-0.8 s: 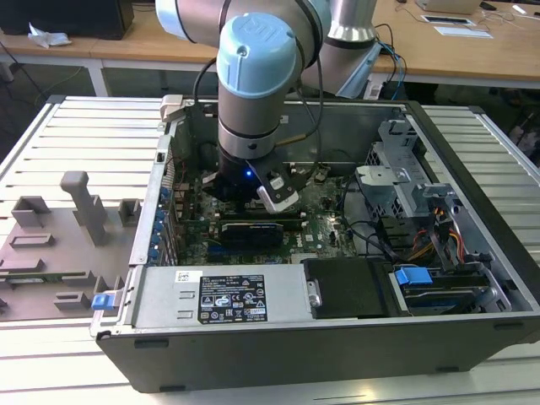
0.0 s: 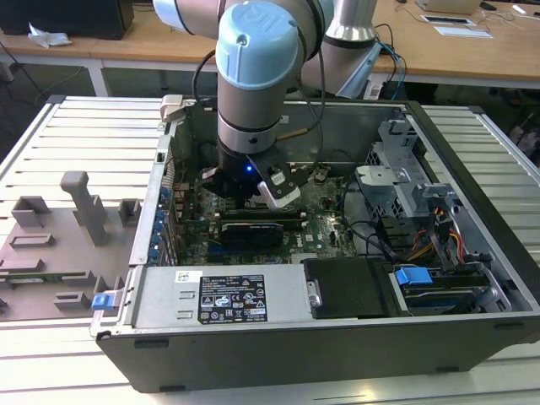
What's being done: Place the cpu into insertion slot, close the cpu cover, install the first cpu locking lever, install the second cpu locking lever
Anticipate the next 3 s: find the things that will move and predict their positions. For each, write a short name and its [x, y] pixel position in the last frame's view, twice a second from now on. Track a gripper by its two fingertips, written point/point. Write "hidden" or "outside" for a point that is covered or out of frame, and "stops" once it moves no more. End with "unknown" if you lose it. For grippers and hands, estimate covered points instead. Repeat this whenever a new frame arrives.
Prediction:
gripper: [241, 206]/[241, 206] [256, 204]/[255, 204] [265, 201]/[265, 201] [266, 199]/[266, 199] [267, 199]/[267, 199] [269, 190]/[268, 190] [269, 182]/[269, 182]

